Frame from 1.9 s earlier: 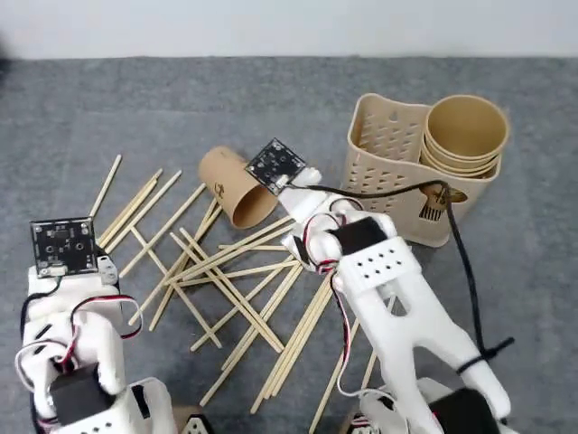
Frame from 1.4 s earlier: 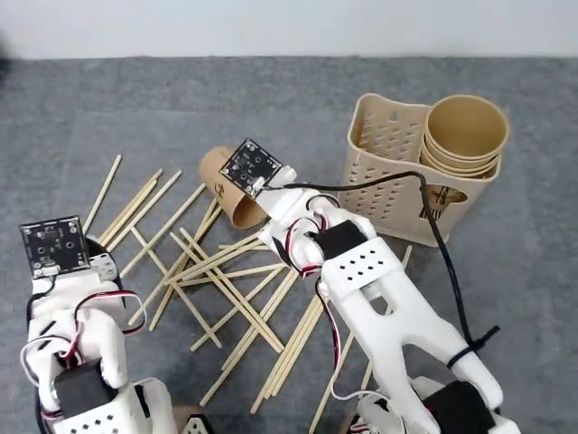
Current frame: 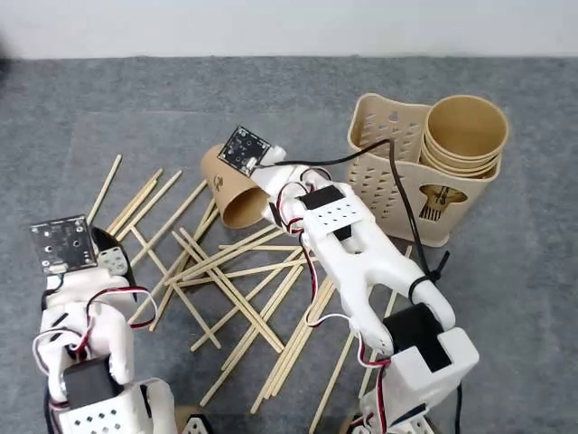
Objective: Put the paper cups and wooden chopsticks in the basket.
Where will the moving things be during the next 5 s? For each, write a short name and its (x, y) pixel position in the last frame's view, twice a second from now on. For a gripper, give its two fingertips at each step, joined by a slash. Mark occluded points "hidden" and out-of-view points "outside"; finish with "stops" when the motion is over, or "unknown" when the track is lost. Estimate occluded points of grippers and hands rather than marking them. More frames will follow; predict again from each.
brown paper cup: (235, 185) (230, 183) (228, 182) (225, 183) (254, 171) (342, 143) (429, 115) (464, 124) (464, 152) (468, 146) (462, 116)
left gripper: (83, 231)/(93, 228) (87, 235)/(97, 232) (90, 238)/(100, 237) stops
right gripper: (250, 206)/(269, 188) (244, 202)/(261, 187) (241, 199)/(255, 188) (238, 197)/(249, 188) (271, 184)/(282, 177) (366, 159)/(378, 154) (461, 135)/(474, 130) (499, 145)/(513, 142) (499, 169)/(513, 165) (500, 154)/(514, 151) (494, 113)/(508, 112)

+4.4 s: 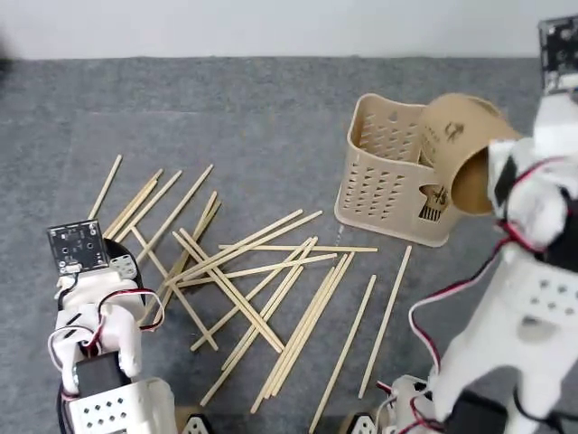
brown paper cup: (470, 152) (464, 122) (462, 133) (461, 160) (461, 151) (461, 144) stops
wooden chopstick: (343, 354) (343, 354) (343, 354) (343, 354) (343, 354) (343, 354) (343, 354) (343, 354) (345, 354) (353, 356) (363, 348)
wooden chopstick: (385, 322) (385, 322) (385, 322) (385, 322) (385, 322) (385, 322) (385, 322) (385, 322) (381, 321) (366, 319) (339, 311)
right gripper: (501, 163)/(515, 158) (495, 121)/(509, 120) (480, 124)/(497, 124) (462, 159)/(478, 159) (454, 149)/(472, 149) (427, 184)/(451, 184) (391, 250)/(420, 249) (367, 290)/(400, 288) (357, 309)/(387, 308) (357, 301)/(374, 300) (352, 285)/(367, 285)

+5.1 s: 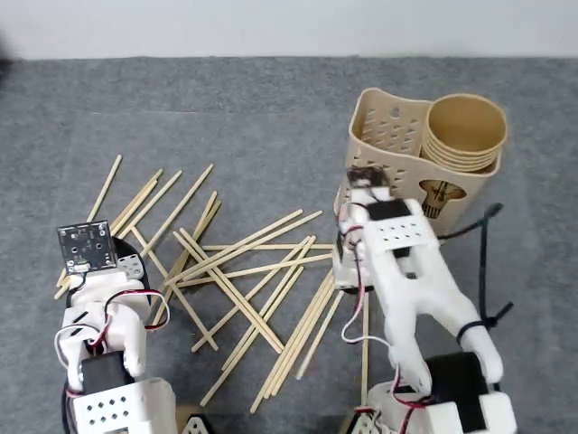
wooden chopstick: (306, 326) (306, 326) (306, 326) (305, 326) (302, 324) (291, 325) (290, 325) (290, 325) (289, 324) (285, 314) (280, 281)
wooden chopstick: (313, 324) (313, 324) (313, 324) (312, 323) (308, 320) (296, 322) (295, 322) (295, 322) (296, 320) (296, 310) (288, 294)
wooden chopstick: (365, 345) (365, 345) (365, 345) (361, 344) (342, 336) (306, 336) (306, 341) (306, 341) (306, 340) (304, 335) (291, 312)
wooden chopstick: (332, 309) (334, 310) (334, 310) (334, 310) (332, 307) (301, 306) (300, 306) (300, 306) (299, 306) (296, 305) (290, 298)
wooden chopstick: (293, 341) (293, 341) (293, 341) (292, 341) (288, 339) (286, 341) (283, 342) (283, 342) (282, 338) (279, 319) (269, 308)
wooden chopstick: (252, 246) (252, 246) (252, 246) (252, 246) (251, 244) (247, 238) (247, 238) (247, 238) (247, 237) (245, 234) (240, 227)
wooden chopstick: (233, 248) (233, 248) (233, 248) (233, 248) (233, 247) (229, 240) (229, 240) (229, 240) (229, 240) (229, 238) (226, 229)
right gripper: (350, 282)/(366, 282) (320, 274)/(349, 271) (336, 291)/(376, 286) (331, 295)/(374, 290) (316, 288)/(354, 282) (285, 281)/(309, 278) (284, 266)/(307, 264) (266, 277)/(303, 270) (266, 292)/(305, 280) (273, 283)/(293, 276) (271, 254)/(285, 250)

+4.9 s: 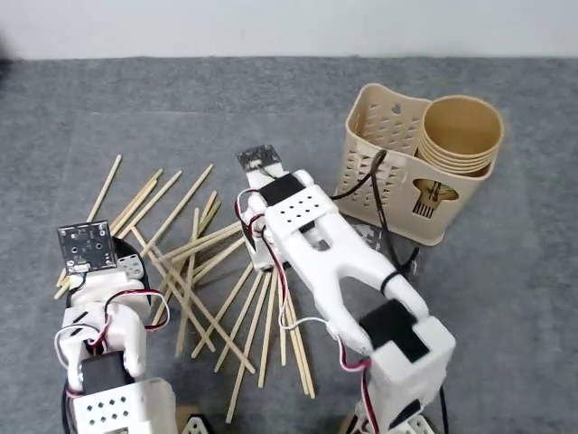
wooden chopstick: (281, 288) (278, 257) (273, 209) (266, 150) (306, 70) (363, 32) (403, 42) hidden (368, 149) stops
wooden chopstick: (289, 303) (284, 261) (279, 209) (272, 150) (311, 73) (369, 37) (409, 46) hidden (371, 153) stops
wooden chopstick: (293, 318) (286, 286) (281, 273) (277, 272) (274, 271) (275, 274) (276, 278) stops
wooden chopstick: (290, 303) (289, 277) (297, 276) (311, 292) (318, 298) stops
right gripper: (271, 264)/(285, 260) (272, 212)/(285, 209) (269, 166)/(282, 163) (263, 124)/(277, 120) (306, 51)/(320, 49) (365, 11)/(379, 11) (403, 10)/(422, 8) (378, 79)/(407, 75) (319, 174)/(348, 167) (272, 232)/(303, 226) (253, 254)/(286, 247)

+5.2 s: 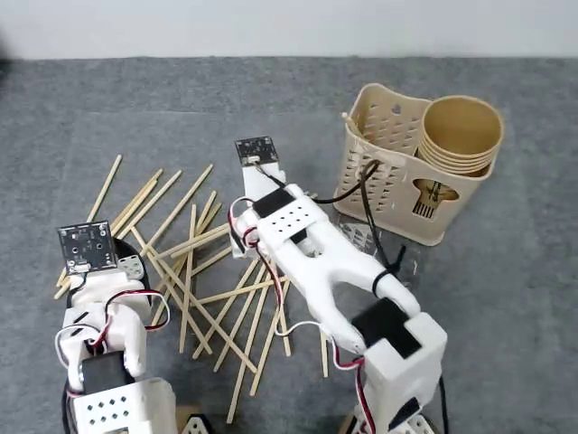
wooden chopstick: (276, 278) (276, 278) (271, 288) (289, 284) (308, 281) (331, 291) (339, 296) stops
wooden chopstick: (225, 227) (225, 227) (225, 227) (225, 227) (225, 227) (225, 227) (225, 227) (225, 227) (225, 227) (223, 223) (212, 201)
left gripper: (102, 239)/(112, 237) (102, 239)/(112, 237) (102, 239)/(112, 237) (102, 239)/(112, 237) (102, 239)/(112, 237) (108, 239)/(121, 237) (139, 240)/(163, 243) (161, 242)/(186, 255) (170, 214)/(193, 242) (181, 209)/(201, 242) (190, 213)/(205, 238)
right gripper: (247, 258)/(284, 250) (249, 262)/(284, 255) (261, 255)/(273, 251) (292, 228)/(304, 225) (323, 201)/(336, 198) (345, 204)/(361, 201) (359, 251)/(375, 247) (366, 277)/(381, 274) (372, 273)/(386, 271) stops

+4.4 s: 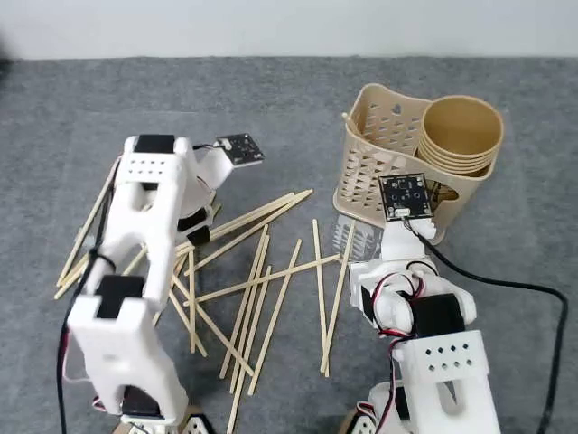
wooden chopstick: (241, 223) (240, 220) (239, 218) (238, 215) (237, 210) (228, 166) (245, 102) (285, 50) (363, 41) (383, 80) (379, 131)
wooden chopstick: (225, 227) (214, 206) (203, 184) (194, 163) (194, 148) (194, 148) hidden hidden (194, 148) stops
left gripper: (179, 208)/(201, 242) (188, 212)/(204, 239) (197, 216)/(208, 236) (205, 217)/(213, 231) (205, 212)/(210, 222) (198, 181)/(203, 190) (230, 114)/(238, 119) (282, 38)/(296, 42) (356, 30)/(372, 33) (377, 79)/(389, 81) (374, 101)/(400, 110)
right gripper: (370, 275)/(385, 272) (370, 275)/(385, 272) (370, 275)/(385, 272) (370, 275)/(385, 272) (370, 275)/(385, 272) (370, 275)/(385, 272) (382, 269)/(395, 268) (399, 255)/(412, 254) stops

